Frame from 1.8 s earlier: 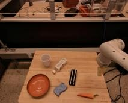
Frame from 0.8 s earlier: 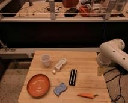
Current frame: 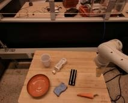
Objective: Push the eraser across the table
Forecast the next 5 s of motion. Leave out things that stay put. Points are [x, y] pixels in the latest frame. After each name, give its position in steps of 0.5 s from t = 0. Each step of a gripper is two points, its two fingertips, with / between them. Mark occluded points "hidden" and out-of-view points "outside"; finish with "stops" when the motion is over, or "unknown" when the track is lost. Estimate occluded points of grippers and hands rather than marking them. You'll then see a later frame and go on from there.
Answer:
robot's right gripper: [98, 74]/[94, 60] [95, 76]/[91, 61] [92, 78]/[87, 63] [90, 80]/[84, 66] [88, 82]/[80, 69] [87, 84]/[78, 71] [86, 84]/[77, 71] [84, 84]/[75, 71] [84, 83]/[74, 72] [83, 83]/[73, 72] [81, 82]/[74, 73]

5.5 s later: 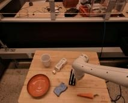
black eraser with white stripes: [73, 77] [73, 77] [73, 77] [73, 77] [72, 78] [72, 78] [71, 78] [71, 78] [70, 77] [69, 77] [69, 77]
robot's right gripper: [77, 79]/[76, 77] [76, 78]/[75, 78] [74, 79]/[73, 78] [72, 79]/[71, 79] [71, 80]/[70, 79] [70, 80]/[70, 79] [70, 80]/[69, 79] [69, 80]/[69, 79] [69, 79]/[68, 79] [68, 79]/[67, 78] [67, 79]/[67, 78]

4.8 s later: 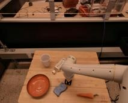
black eraser with white stripes: [69, 77] [68, 77] [68, 76] [67, 76] [67, 76] [66, 75] [66, 75] [66, 75] [66, 74] stops
robot's right gripper: [67, 79]/[67, 78] [66, 79]/[66, 78] [66, 78]/[65, 78] [65, 78]/[65, 77] [65, 78]/[64, 77] [65, 77]/[64, 77] [64, 77]/[64, 76] [64, 77]/[63, 76] [64, 76]/[63, 76] stops

